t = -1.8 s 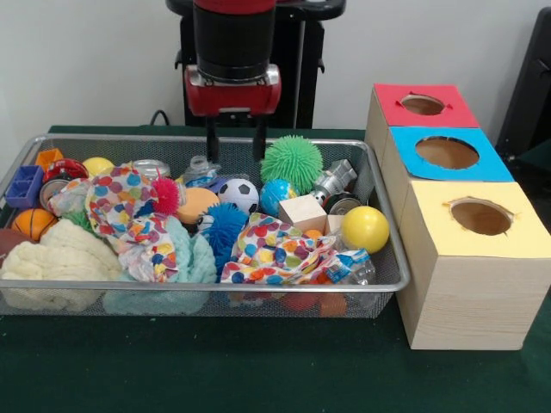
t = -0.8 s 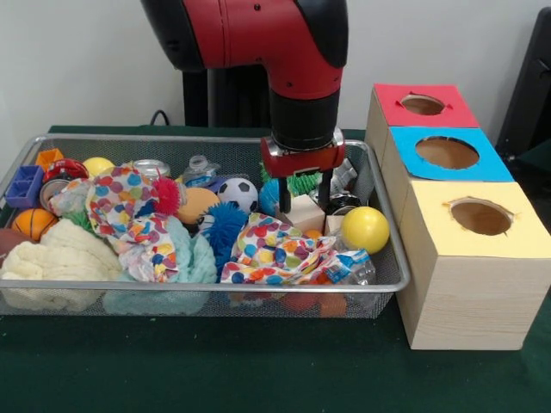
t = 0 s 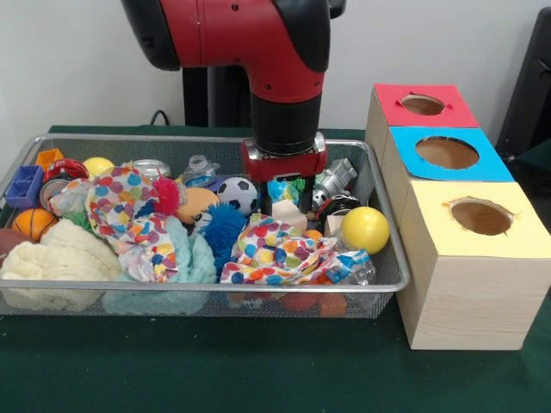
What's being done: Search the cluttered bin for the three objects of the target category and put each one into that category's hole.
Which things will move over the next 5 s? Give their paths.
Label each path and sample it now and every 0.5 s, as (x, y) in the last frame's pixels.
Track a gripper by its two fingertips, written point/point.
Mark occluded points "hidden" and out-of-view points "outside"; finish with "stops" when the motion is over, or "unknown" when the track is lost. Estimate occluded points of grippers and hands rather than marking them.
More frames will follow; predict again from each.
wooden cube: (287, 219) (255, 223) (234, 224) (228, 223) stops
crumpled polka-dot paper: (130, 223) (126, 223) (122, 223) (116, 223) stops
large blue spiky ball: (222, 234) (213, 239) (206, 242) stops
pink spiky ball: (163, 196) (158, 197) (154, 197) (141, 193) (142, 189) (148, 189) stops
gripper: (301, 213)/(272, 218) (273, 220)/(243, 224) (239, 218)/(208, 220) (190, 219)/(158, 219) (171, 204)/(138, 203) (214, 181)/(181, 181) (246, 185)/(214, 187) (285, 197)/(256, 201) (309, 202)/(281, 207) (324, 211)/(295, 217) (328, 219)/(298, 225)

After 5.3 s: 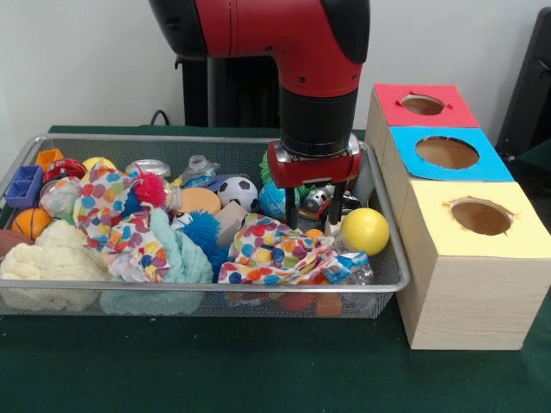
wooden cube: (227, 223) (227, 223) (231, 221) (239, 225) stops
polka-dot paper sheet: (275, 253) (269, 253) (250, 252) (230, 253) (193, 243) (180, 234) (182, 229) stops
large blue spiky ball: (204, 241) (203, 241) (209, 250) (226, 272) (239, 273) (244, 271) stops
mint knitted cloth: (162, 267) (162, 267) (158, 267) (152, 267) (149, 272) stops
gripper: (328, 224)/(298, 229) (320, 239)/(290, 244) (300, 255)/(269, 259) (265, 258)/(233, 260) (182, 239)/(148, 237) (143, 210)/(108, 207) (164, 178)/(131, 174) (211, 161)/(182, 159) (219, 165)/(191, 163) (204, 163)/(176, 160) (156, 136)/(127, 131)

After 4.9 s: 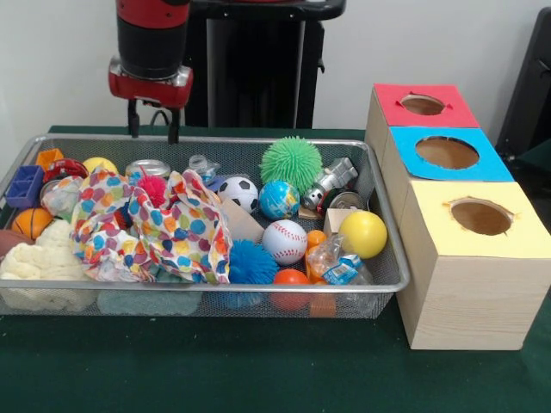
wooden cube: (239, 224) (239, 224) (239, 224) (243, 222) (254, 218) (266, 216) stops
polka-dot paper sheet: (182, 229) (182, 229) (182, 230) (192, 236) (202, 234) (221, 229) (197, 232) stops
crumpled polka-dot paper: (108, 226) (108, 226) (108, 230) (112, 240) (123, 243) (148, 235) (128, 244) stops
large blue spiky ball: (244, 271) (244, 271) (244, 271) (245, 271) (247, 270) (249, 267) (247, 259) stops
mint knitted cloth: (150, 275) (150, 275) (150, 275) (151, 277) (157, 276) (168, 275) (164, 277) stops
gripper: (164, 141)/(136, 137) (132, 146)/(101, 141) (131, 199)/(98, 196) (141, 232)/(108, 231) (168, 247)/(135, 248) (237, 224)/(205, 226) (279, 203)/(249, 205) (280, 182)/(251, 183) (234, 141)/(203, 139) (186, 129)/(153, 126) (142, 162)/(105, 159)

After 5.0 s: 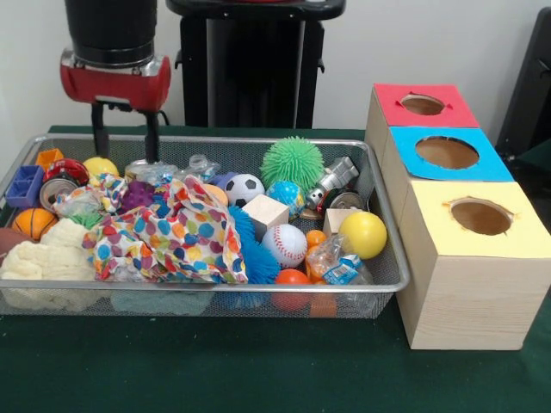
polka-dot paper sheet: (194, 232) (194, 232) (194, 232) (193, 232) (191, 232) (188, 233) (205, 232) (269, 239) (296, 233) stops
crumpled polka-dot paper: (126, 245) (126, 245) (126, 245) (126, 246) (124, 250) (122, 256) (151, 257) (202, 244) (238, 227) (238, 228) (238, 209)
large blue spiky ball: (246, 258) (246, 258) (246, 258) (246, 258) (246, 258) (246, 258) (256, 256) (257, 269) (257, 269) (257, 269) (255, 265)
mint knitted cloth: (164, 277) (164, 277) (164, 277) (164, 277) (164, 277) (166, 278) (180, 279) (187, 279) (194, 277) (193, 277) (194, 272)
gripper: (142, 162)/(105, 159) (110, 199)/(73, 197) (97, 215)/(59, 215) (98, 230)/(60, 230) (105, 248)/(71, 249) (106, 266)/(73, 266) (138, 268)/(103, 268) (205, 247)/(171, 245) (246, 239)/(215, 237) (246, 242)/(215, 239) (248, 220)/(218, 217)

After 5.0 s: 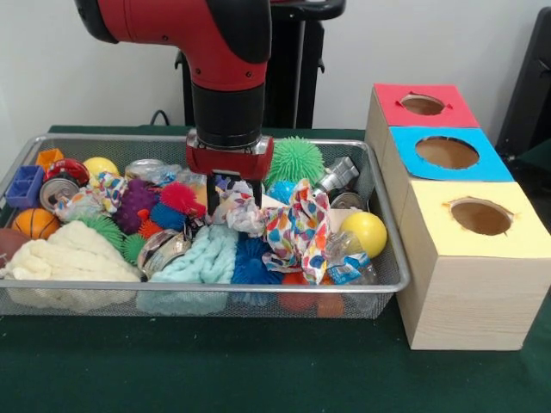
crumpled polka-dot paper: (238, 209) (241, 221) (243, 223) (246, 213) (247, 214) (251, 203) (248, 196) stops
gripper: (248, 220)/(218, 217) (251, 245)/(221, 242) (252, 244)/(223, 240) (257, 233)/(228, 227) (257, 235)/(229, 229) (262, 219)/(234, 211) (249, 145)/(221, 138) (146, 142)/(118, 133) (75, 171)/(44, 164) (71, 224)/(37, 220) (83, 257)/(50, 255)

